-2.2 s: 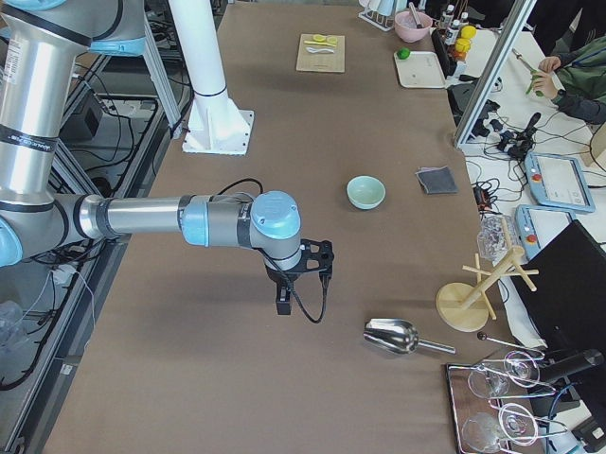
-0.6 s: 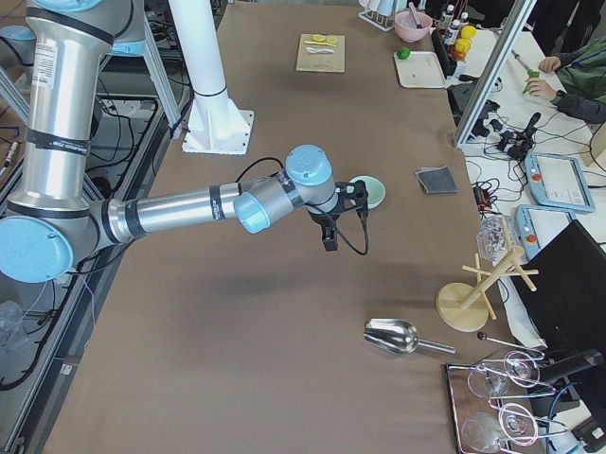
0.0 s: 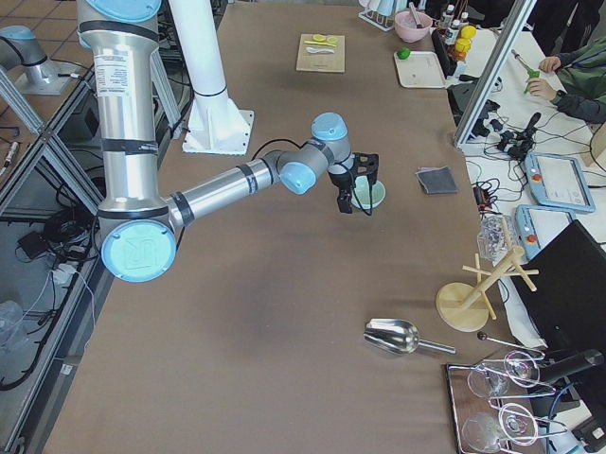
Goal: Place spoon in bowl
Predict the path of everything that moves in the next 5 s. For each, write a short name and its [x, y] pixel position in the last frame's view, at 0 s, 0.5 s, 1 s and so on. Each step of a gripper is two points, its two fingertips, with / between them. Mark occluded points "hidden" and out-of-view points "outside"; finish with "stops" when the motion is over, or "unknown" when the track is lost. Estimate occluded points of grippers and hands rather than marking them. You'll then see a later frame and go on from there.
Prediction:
mint green bowl: [365, 192] [365, 182] [364, 172] [364, 162] [350, 147] [337, 131] [329, 123] stops
robot's left gripper: outside outside outside outside outside outside [342, 0]/[341, 4] [329, 25]/[331, 31] [327, 36]/[329, 43] [327, 44]/[328, 49] [325, 50]/[326, 54]
robot's right gripper: [353, 188]/[350, 211] [360, 192]/[356, 212] [358, 200]/[355, 209] [359, 177]/[359, 178] [337, 138]/[336, 139] [325, 127]/[322, 133] [347, 113]/[340, 131] [363, 143]/[362, 164] [363, 175]/[368, 200] [362, 181]/[367, 206] [362, 181]/[367, 207]

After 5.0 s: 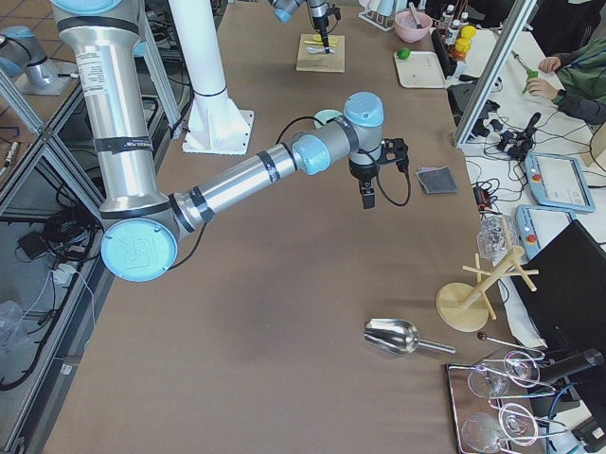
white spoon: [319, 50] [319, 50] [321, 50] [330, 65] [341, 82] hidden hidden hidden [338, 120] stops
robot's left gripper: [325, 49]/[326, 54] [325, 51]/[326, 54] [327, 52]/[327, 53] [340, 60]/[341, 60] [347, 89]/[349, 89] [342, 111]/[344, 111] [335, 105]/[342, 109] [337, 66]/[341, 75] [351, 11]/[350, 24] outside outside
robot's right gripper: [362, 181]/[367, 207] [363, 181]/[367, 206] [362, 181]/[367, 206] [359, 187]/[363, 213] [357, 190]/[360, 216] [357, 190]/[360, 216] [357, 192]/[360, 217] [342, 223]/[343, 250] [326, 274]/[333, 303] [325, 269]/[330, 302] [303, 288]/[305, 323]

